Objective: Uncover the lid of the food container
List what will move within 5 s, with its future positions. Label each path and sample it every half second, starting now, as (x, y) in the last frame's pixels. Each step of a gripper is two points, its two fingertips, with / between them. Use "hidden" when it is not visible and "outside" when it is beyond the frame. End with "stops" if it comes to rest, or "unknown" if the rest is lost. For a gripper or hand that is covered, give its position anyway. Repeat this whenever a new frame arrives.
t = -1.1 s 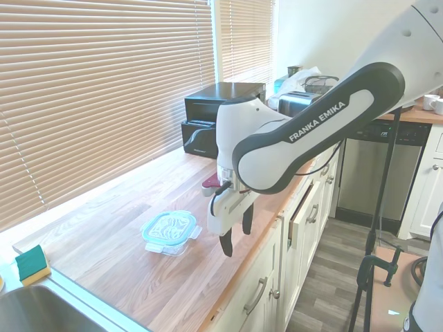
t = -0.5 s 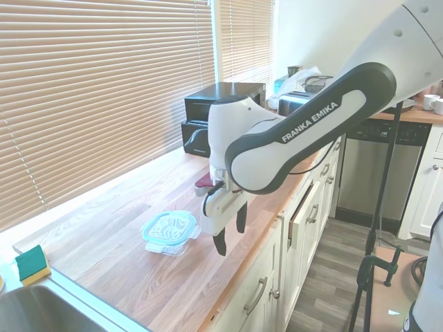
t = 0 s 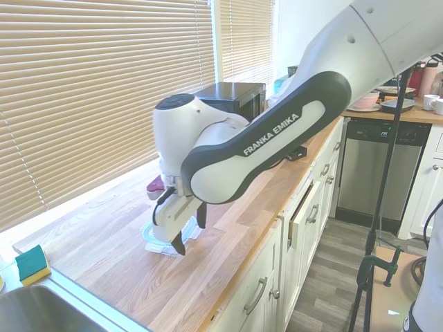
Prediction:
clear lid with teal rim: (170, 229) hidden hidden hidden (170, 229) (170, 229) (168, 227) hidden hidden (201, 199) (210, 204)
robot gripper: (183, 255)/(202, 228) (158, 264)/(178, 237) (153, 267)/(172, 240) (158, 267)/(175, 240) (163, 266)/(178, 241) (161, 255)/(168, 248) (154, 250)/(158, 246) (149, 224)/(153, 221) (171, 201)/(175, 198) (195, 180)/(199, 177) (217, 187)/(222, 185)

